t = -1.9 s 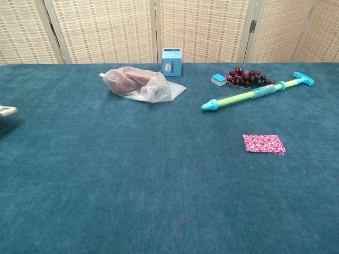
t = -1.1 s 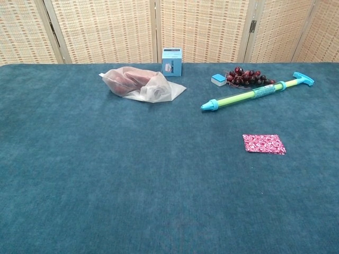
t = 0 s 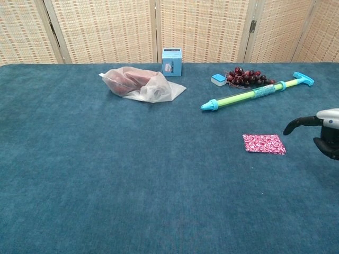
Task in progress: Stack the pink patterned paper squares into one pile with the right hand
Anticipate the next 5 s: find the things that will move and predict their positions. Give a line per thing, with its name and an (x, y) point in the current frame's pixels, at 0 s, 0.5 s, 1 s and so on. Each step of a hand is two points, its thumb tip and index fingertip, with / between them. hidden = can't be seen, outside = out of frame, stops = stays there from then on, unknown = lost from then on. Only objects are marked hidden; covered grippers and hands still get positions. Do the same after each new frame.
pink patterned paper square: (264, 144) (264, 144) (269, 156) (277, 170) (280, 176) stops
pink patterned paper square: (264, 144) (264, 144) (264, 144) (264, 144) (264, 144) (265, 144) (281, 143) (294, 142) (294, 142) (300, 141) (302, 142)
right hand: (315, 139)/(285, 133) (291, 144)/(266, 139) (300, 161)/(270, 155) (310, 173)/(278, 165) (297, 159)/(269, 153) (287, 152)/(261, 147) (301, 151)/(275, 146) (320, 150)/(293, 144) (313, 149)/(287, 144) (315, 146)/(289, 140) (301, 133)/(276, 126)

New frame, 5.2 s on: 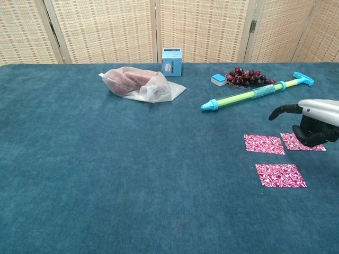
pink patterned paper square: (264, 144) (264, 144) (264, 144) (264, 144) (264, 144) (264, 144) (264, 144) (266, 141) (278, 158) (285, 172) (281, 174)
right hand: (294, 126)/(270, 119) (292, 122)/(271, 123) (285, 149)/(273, 123) (285, 153)/(274, 124) (280, 155)/(268, 130) (274, 155)/(264, 134) (273, 156)/(264, 136) (274, 151)/(264, 133) (287, 168)/(274, 148) (297, 184)/(280, 161) (294, 186)/(275, 157)

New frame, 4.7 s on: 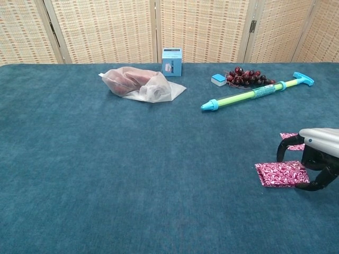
pink patterned paper square: (302, 142) (302, 142) (302, 142) (302, 142) (302, 142) (302, 141) (302, 142) (296, 151) (285, 165) (281, 173) (282, 176)
right hand: (296, 186)/(279, 161) (292, 186)/(272, 156) (306, 163)/(289, 137) (312, 150)/(298, 125) (310, 152)/(296, 128) (309, 152)/(296, 131) (310, 151)/(298, 133) (307, 160)/(293, 141) (297, 175)/(281, 153) (294, 184)/(277, 158) (296, 180)/(276, 149)

